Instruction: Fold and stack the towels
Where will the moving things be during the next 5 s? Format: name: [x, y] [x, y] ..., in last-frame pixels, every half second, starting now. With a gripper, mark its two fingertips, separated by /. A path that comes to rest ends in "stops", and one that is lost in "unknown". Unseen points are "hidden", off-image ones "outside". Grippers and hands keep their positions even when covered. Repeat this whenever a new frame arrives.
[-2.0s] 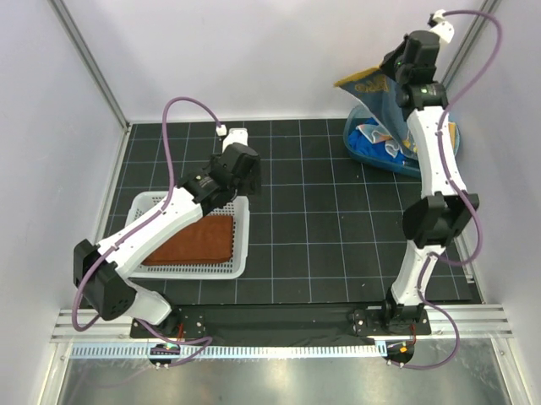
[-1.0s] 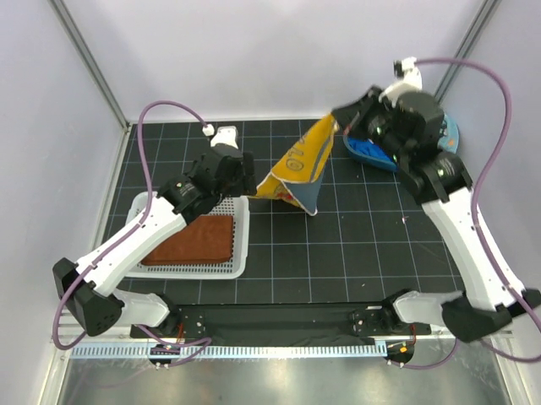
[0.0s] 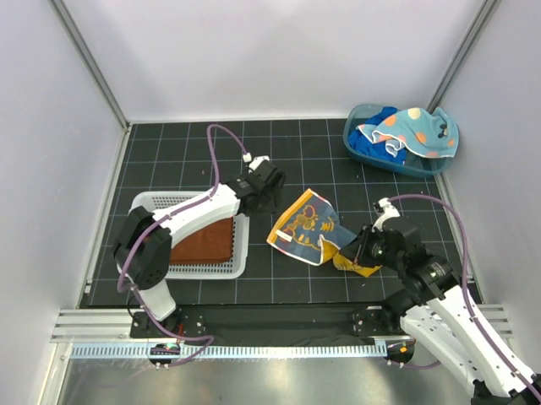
yellow and grey tiger towel: [320, 235] [323, 238] [326, 241] [326, 241] [326, 241] [323, 237] [309, 218] [290, 212] [302, 219] stops
robot's left gripper: [261, 212]/[278, 210] [263, 225]/[280, 222] [263, 236]/[279, 233] [267, 237]/[279, 234] [269, 235]/[271, 234] [276, 214]/[276, 214] [270, 180]/[270, 180] [290, 152]/[290, 152] [295, 207]/[295, 207] [278, 228]/[278, 228] [279, 214]/[279, 214]
robot's right gripper: [341, 252]/[341, 252] [325, 220]/[340, 222] [313, 187]/[326, 187] [307, 185]/[320, 184] [308, 193]/[315, 192] [315, 189]/[315, 189] [328, 148]/[328, 148] [340, 142]/[340, 142] [360, 157]/[360, 157] [335, 224]/[343, 225] [326, 235]/[333, 237]

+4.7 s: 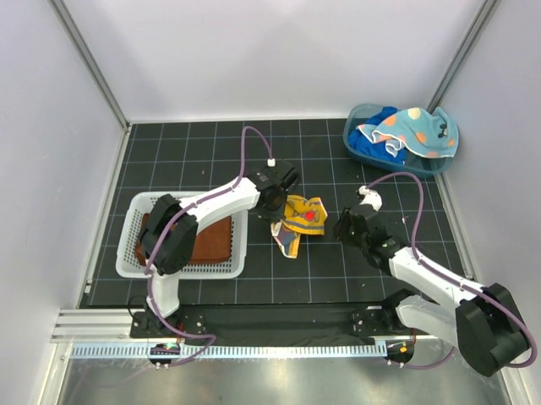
robot's left gripper: [276, 221]/[276, 221] [280, 211]/[280, 211] [280, 210]/[280, 210] [281, 209]/[281, 209] [277, 211]/[277, 211] [273, 216]/[273, 216] [273, 217]/[273, 217] [273, 217]/[273, 217] [274, 218]/[274, 218] [283, 223]/[283, 223] [271, 255]/[271, 255]
robot's right gripper: [334, 229]/[342, 230] [322, 235]/[330, 237] [321, 227]/[327, 228] [328, 218]/[328, 218] [324, 213]/[332, 216] [322, 219]/[331, 222] [322, 220]/[330, 223] [320, 222]/[328, 225] [326, 222]/[326, 222] [339, 208]/[339, 208] [333, 230]/[341, 231]

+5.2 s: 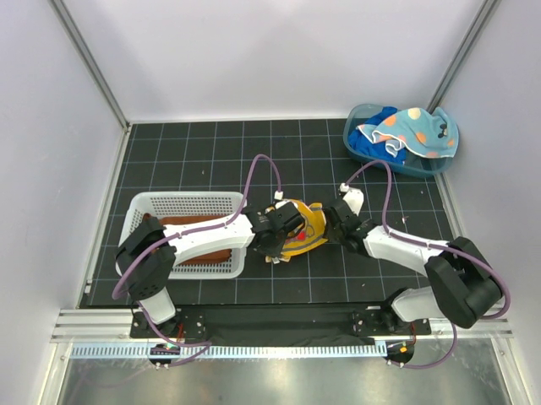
yellow and grey tiger towel: [298, 230] [298, 230] [298, 230] [305, 226] [325, 211] [336, 195] [341, 204] [319, 204] [308, 191] [308, 191] [310, 205]
robot's left gripper: [271, 253]/[271, 253] [270, 251]/[270, 251] [272, 250]/[272, 250] [278, 234]/[278, 234] [288, 190]/[288, 190] [290, 181]/[290, 181] [289, 163]/[289, 163] [274, 134]/[274, 134] [268, 122]/[268, 122] [273, 135]/[273, 135] [278, 170]/[278, 170]
robot's right gripper: [328, 231]/[338, 233] [326, 235]/[336, 237] [327, 235]/[328, 236] [333, 214]/[333, 214] [358, 164]/[358, 164] [397, 149]/[397, 149] [411, 146]/[411, 146] [354, 130]/[354, 130] [333, 126]/[333, 126] [339, 133]/[339, 133] [348, 164]/[348, 164]

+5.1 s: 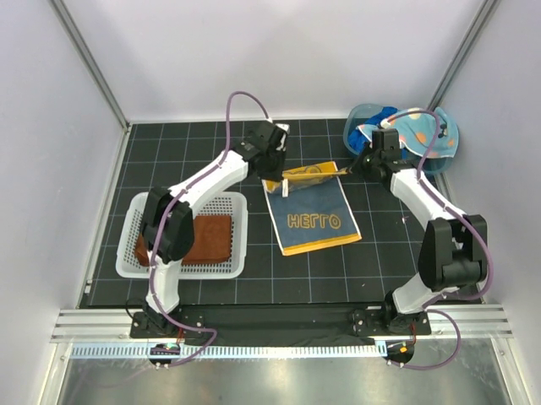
yellow and grey tiger towel: [311, 208] [313, 212] [314, 214] [314, 215] [314, 216] [314, 216] [314, 217] [314, 217] [314, 218] [313, 223] [311, 228]
robot's left gripper: [279, 179]/[279, 179] [280, 200]/[281, 200] [283, 210]/[283, 210] [283, 216]/[283, 216] [285, 231]/[286, 231] [287, 233]/[288, 233] [280, 242]/[287, 245] [286, 235]/[292, 238] [295, 246]/[298, 247] [285, 253]/[288, 254] [280, 256]/[282, 257]
robot's right gripper: [349, 170]/[349, 170] [354, 189]/[354, 189] [358, 201]/[358, 201] [360, 207]/[360, 207] [359, 227]/[359, 227] [362, 218]/[362, 218] [363, 231]/[366, 233] [360, 222]/[369, 227] [355, 227]/[361, 230] [345, 245]/[349, 248] [353, 245]/[358, 249]

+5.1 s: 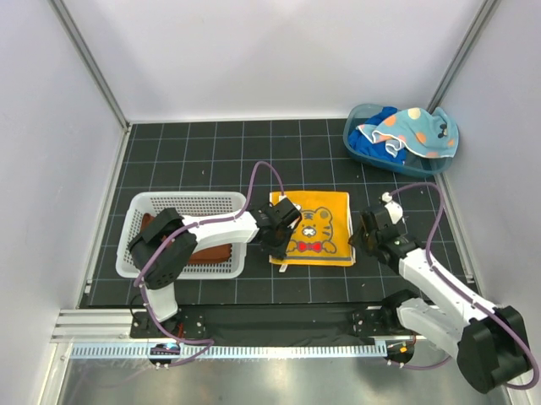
robot's left gripper: [280, 257]/[282, 258] [280, 258]/[282, 258] [280, 258]/[282, 258] [280, 257]/[282, 258] [292, 229]/[298, 231] [276, 208]/[282, 209] [275, 206]/[282, 206] [271, 196]/[281, 196] stops
robot's right gripper: [351, 239]/[356, 242] [338, 213]/[344, 215] [341, 204]/[346, 206] [341, 199]/[346, 201] [343, 211]/[352, 214] [347, 244]/[353, 247] [349, 248]/[355, 251] [347, 206]/[358, 210] [347, 200]/[358, 203] [346, 193]/[357, 196] [344, 190]/[353, 192]

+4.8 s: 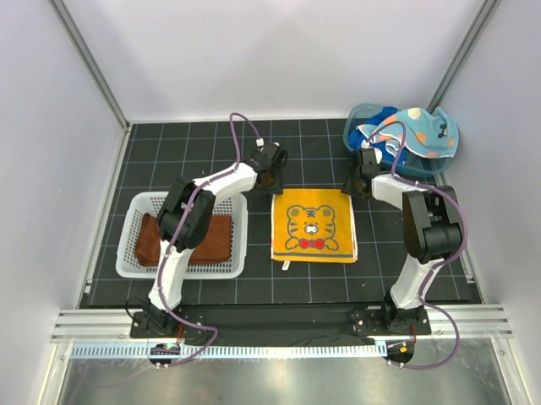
yellow and grey tiger towel: [313, 225] [313, 225] [313, 225] [313, 224] [313, 224] [315, 222] [318, 220] [320, 223] [321, 230] [322, 235] [322, 237]
robot's left gripper: [269, 193]/[279, 193] [272, 192]/[278, 191] [277, 190]/[279, 190] [278, 189]/[279, 189] [278, 189]/[279, 189] [278, 189]/[279, 189] [278, 189]/[278, 189] [278, 187]/[278, 187] [282, 215]/[282, 215] [280, 221]/[280, 221] [281, 231]/[281, 231]
robot's right gripper: [346, 191]/[355, 194] [345, 190]/[350, 192] [343, 190]/[351, 192] [349, 186]/[359, 189] [349, 196]/[358, 198] [351, 194]/[354, 195] [353, 190]/[353, 190] [358, 186]/[358, 186] [362, 207]/[362, 207] [364, 223]/[364, 223] [366, 230]/[366, 230]

